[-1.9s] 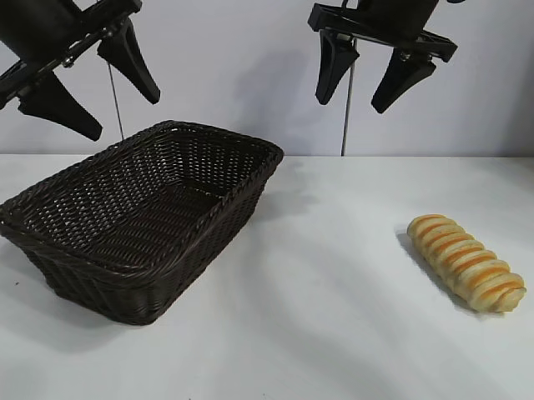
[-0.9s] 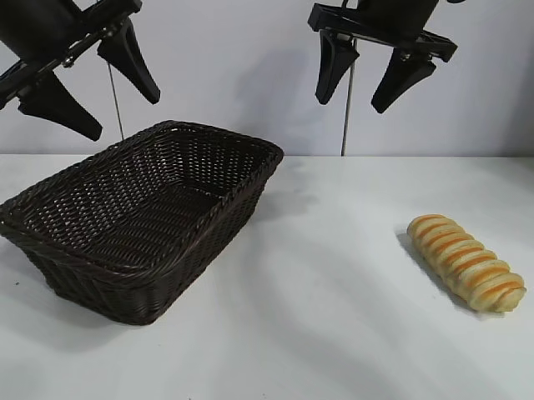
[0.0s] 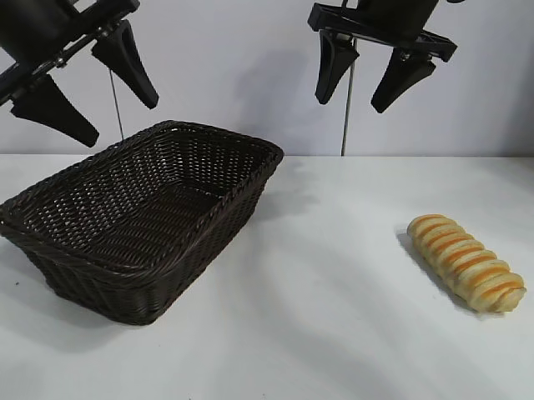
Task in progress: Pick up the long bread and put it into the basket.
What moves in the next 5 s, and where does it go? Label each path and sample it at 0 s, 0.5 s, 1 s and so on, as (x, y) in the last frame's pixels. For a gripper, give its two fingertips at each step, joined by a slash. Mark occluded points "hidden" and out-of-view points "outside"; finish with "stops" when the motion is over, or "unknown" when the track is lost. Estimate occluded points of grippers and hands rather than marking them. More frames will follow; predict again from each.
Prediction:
dark wicker basket: (141, 221) (141, 221) (141, 221) (141, 221) (141, 221) (141, 221) (145, 218) (164, 205) (180, 180) (187, 189) (190, 211)
left gripper: (94, 143)/(154, 106) (36, 162)/(108, 118) (28, 200)/(96, 146) (20, 239)/(84, 175) (18, 268)/(76, 199) (27, 298)/(80, 237) (41, 287)/(75, 246) (58, 262)/(75, 235) (64, 226)/(79, 211) (60, 222)/(81, 210) (69, 209)/(92, 199)

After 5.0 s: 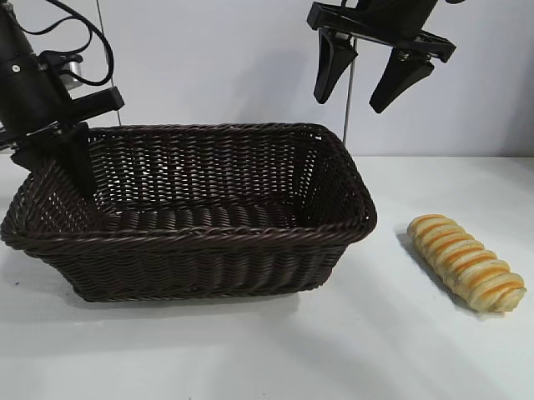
dark wicker basket: (190, 212) (198, 218) (200, 226) (201, 235) stops
left gripper: (70, 208)/(93, 198) (87, 210)/(108, 201) (81, 213)/(122, 205) (71, 217)/(135, 210) (63, 189)/(129, 178) (56, 153)/(118, 136) (63, 133)/(122, 110) (83, 127)/(140, 96) (87, 126)/(143, 93) stops
right gripper: (320, 103)/(375, 112) (320, 103)/(375, 112) (320, 103)/(375, 112) (320, 103)/(375, 112) (320, 103)/(375, 112) (320, 103)/(375, 112) (320, 104)/(377, 113) (322, 106)/(378, 115) (358, 119)/(415, 120) (413, 157)/(472, 155) (443, 212)/(502, 210)

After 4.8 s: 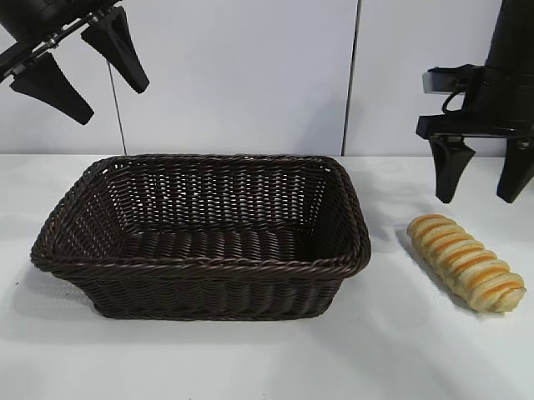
long striped bread: (466, 263) (466, 263) (466, 263) (458, 222) (413, 185) (340, 160) (277, 144) (264, 178) (250, 211) (244, 224) (244, 224)
right gripper: (445, 202)/(506, 202) (441, 227)/(496, 222) (438, 252)/(486, 243) (436, 216)/(473, 207) (394, 178)/(427, 169) (322, 154)/(356, 144) (259, 138)/(295, 127) (243, 159)/(291, 151) (228, 180)/(287, 175) (259, 121)/(320, 125) (298, 68)/(357, 80)

